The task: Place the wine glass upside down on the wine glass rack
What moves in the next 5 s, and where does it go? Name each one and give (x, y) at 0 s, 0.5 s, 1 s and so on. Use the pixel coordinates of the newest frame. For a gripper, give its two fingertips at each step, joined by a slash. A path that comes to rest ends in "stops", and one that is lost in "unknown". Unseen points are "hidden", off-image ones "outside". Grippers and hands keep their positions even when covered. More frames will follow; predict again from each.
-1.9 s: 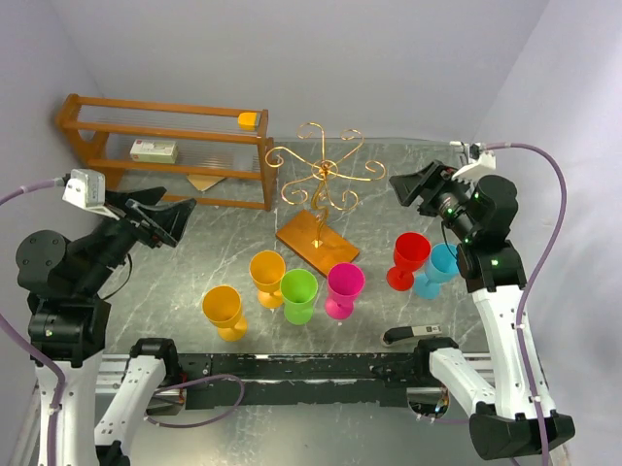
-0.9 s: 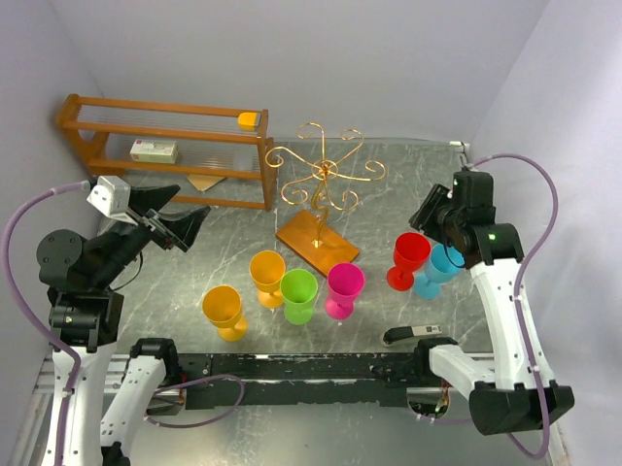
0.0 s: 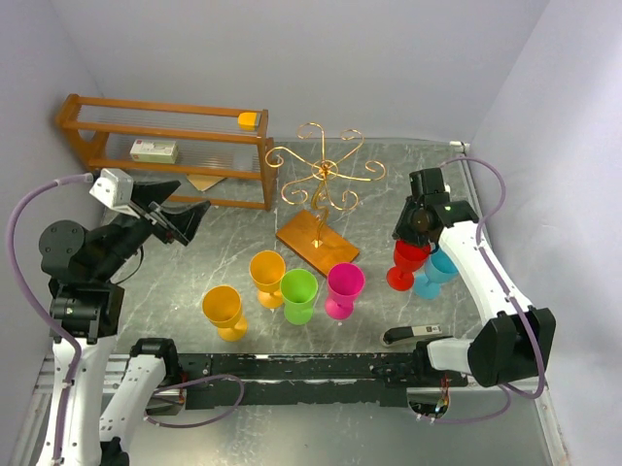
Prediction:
red wine glass: (408, 259) (414, 245) (440, 205) (464, 160) (458, 116) (442, 87) (409, 92) (394, 103) (387, 113) (385, 119) (375, 117)
robot's left gripper: (178, 182)/(206, 199) (172, 173)/(202, 195) (170, 166)/(198, 186) (188, 164)/(204, 180) (201, 148)/(205, 152) (279, 144)/(280, 145) (345, 109)/(353, 110) (358, 98)/(369, 95) (353, 87)/(358, 83) (357, 86)/(360, 83) (355, 79)/(355, 79)
robot's right gripper: (395, 236)/(403, 240) (405, 229)/(407, 229) (438, 190)/(440, 191) (465, 156)/(467, 157) (466, 114)/(467, 115) (454, 93)/(455, 93) (425, 110)/(426, 109) (414, 120)/(415, 119) (404, 137)/(405, 136) (402, 146)/(402, 145) (396, 150)/(399, 147)

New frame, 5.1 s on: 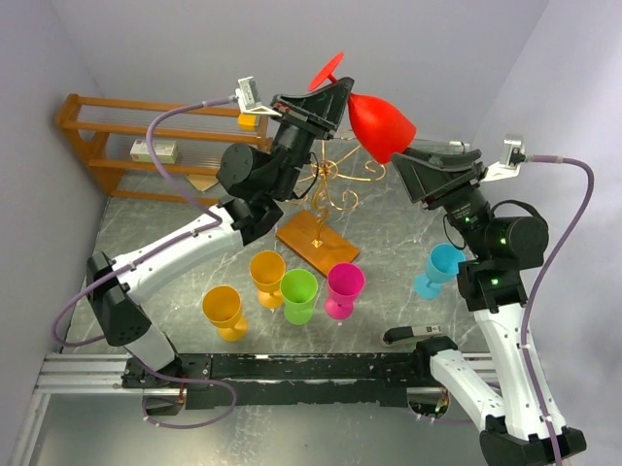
red wine glass: (372, 116) (290, 120) (253, 165) (236, 186) (240, 193) (245, 199) (245, 197) (251, 189) (267, 189) (282, 183) (292, 174)
robot's left gripper: (351, 79)/(351, 79) (281, 86)/(281, 86) (254, 138)/(254, 138) (232, 165)/(232, 165) (239, 170)/(239, 170) (248, 179)/(248, 179) (238, 181)/(249, 185) (230, 200)/(247, 205) stops
robot's right gripper: (394, 152)/(401, 146) (388, 154)/(403, 145) (368, 128)/(381, 120) (297, 129)/(308, 131) (252, 145)/(264, 148) (251, 176)/(255, 177) (248, 174)/(250, 175) (249, 173)/(250, 174) (266, 169)/(267, 170) (280, 163)/(281, 164) (289, 156)/(290, 157)

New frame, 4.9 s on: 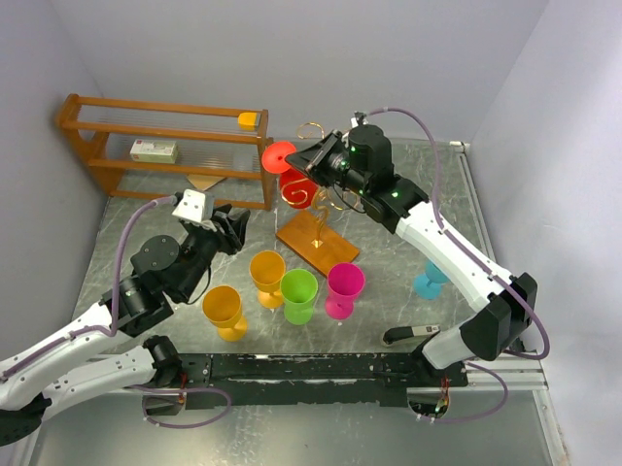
red wine glass: (292, 177) (290, 166) (280, 163) (283, 169) (291, 176) (283, 182) (278, 180) stops
robot's left gripper: (230, 204)/(247, 209) (230, 204)/(247, 209) (227, 204)/(245, 208) (225, 203)/(243, 208) (225, 203)/(243, 208) (223, 203)/(242, 207) (220, 210)/(245, 216) (233, 248)/(257, 254) (248, 273)/(263, 275) (248, 275)/(258, 276) (252, 265)/(252, 265)
robot's right gripper: (288, 157)/(289, 159) (283, 148)/(284, 149) (273, 147)/(274, 148) (274, 154)/(275, 155) (282, 159)/(284, 160) (283, 155)/(293, 161) (288, 148)/(304, 154) (322, 169)/(341, 165) (348, 178)/(368, 172) stops

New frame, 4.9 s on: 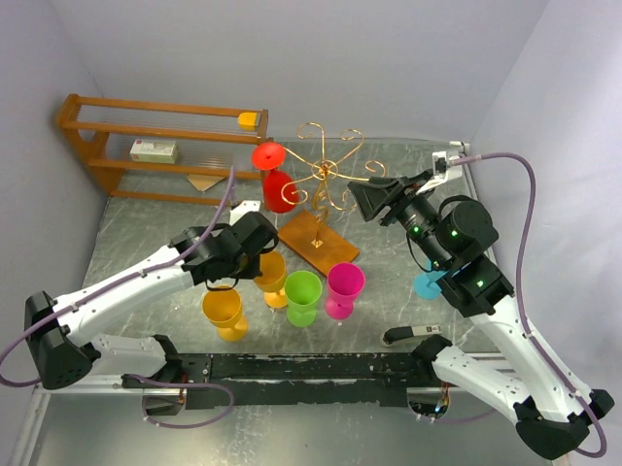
orange wine glass: (271, 277) (271, 254) (270, 251) (305, 261) (320, 215) (336, 168) (339, 154) (345, 156) (352, 159) (360, 154) (373, 143)
robot's left gripper: (252, 267)/(252, 267) (248, 246)/(248, 246) (245, 238)/(245, 238) (278, 239)/(278, 239) (307, 196)/(307, 196) (294, 156)/(294, 156) (294, 145)/(294, 145) (305, 153)/(305, 153) (311, 159)/(311, 159) (296, 151)/(314, 173) (283, 151)/(307, 173)
robot's right gripper: (351, 181)/(370, 177) (352, 181)/(369, 178) (347, 185)/(363, 181) (354, 179)/(369, 171) (382, 154)/(396, 153) (400, 136)/(405, 147) (388, 136)/(387, 150) (368, 131)/(365, 140) (378, 134)/(377, 136) (384, 129)/(384, 130) (390, 115)/(392, 115)

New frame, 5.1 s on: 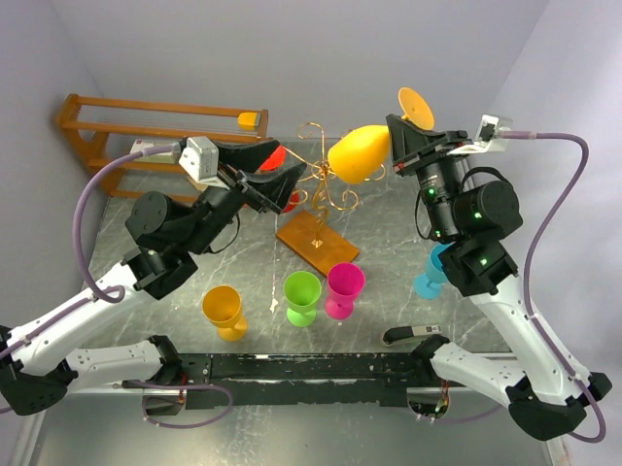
orange wine glass: (376, 141) (402, 135) (414, 163) (408, 175) (408, 183) (406, 181) (406, 170) (406, 157) (406, 157) (409, 160) (400, 155)
robot's left gripper: (277, 142)/(303, 161) (272, 109)/(303, 121) (301, 120)/(327, 129) (318, 123)/(340, 130) (381, 153)/(389, 151) (390, 156)/(391, 155) (392, 151)/(392, 151) (391, 147)/(391, 147) (389, 149)/(389, 149) (374, 148)/(380, 144) (309, 116)/(323, 117)
robot's right gripper: (394, 115)/(396, 115) (416, 108)/(419, 109) (422, 137)/(426, 137) (408, 150)/(412, 150) (406, 163)/(409, 161) (399, 161)/(403, 159) (385, 180)/(422, 165) (415, 155)/(445, 165) (405, 150)/(413, 156) (408, 151)/(409, 152) (395, 141)/(397, 142)

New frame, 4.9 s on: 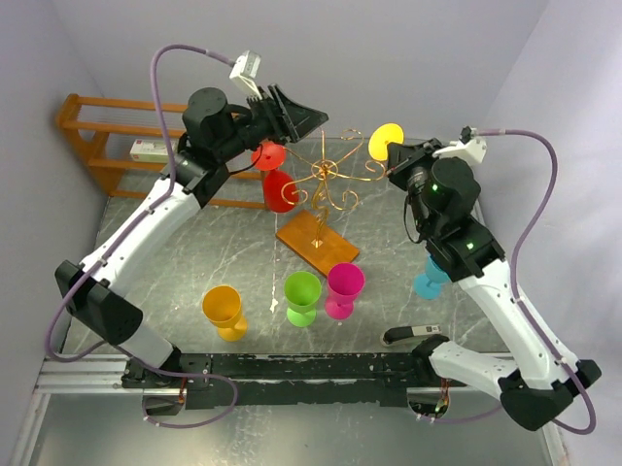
orange wine glass: (402, 156) (387, 150) (367, 160) (373, 175) (379, 183) (383, 188) (380, 192) (362, 190) (368, 187) stops
robot's left gripper: (315, 117)/(328, 118) (283, 118)/(299, 121) (264, 134)/(282, 135) (248, 139)/(268, 139) (244, 138)/(264, 139) (243, 138)/(263, 139) (237, 138)/(258, 139) (224, 139)/(247, 140) (204, 125)/(233, 127) (216, 61)/(252, 69) (216, 34)/(252, 40)
robot's right gripper: (392, 143)/(394, 145) (384, 137)/(385, 138) (363, 149)/(364, 150) (367, 164)/(368, 165) (381, 167)/(382, 168) (385, 165)/(386, 166) (381, 159)/(388, 165) (378, 153)/(396, 167) (405, 149)/(428, 167) (431, 137)/(452, 160) (444, 136)/(470, 159)

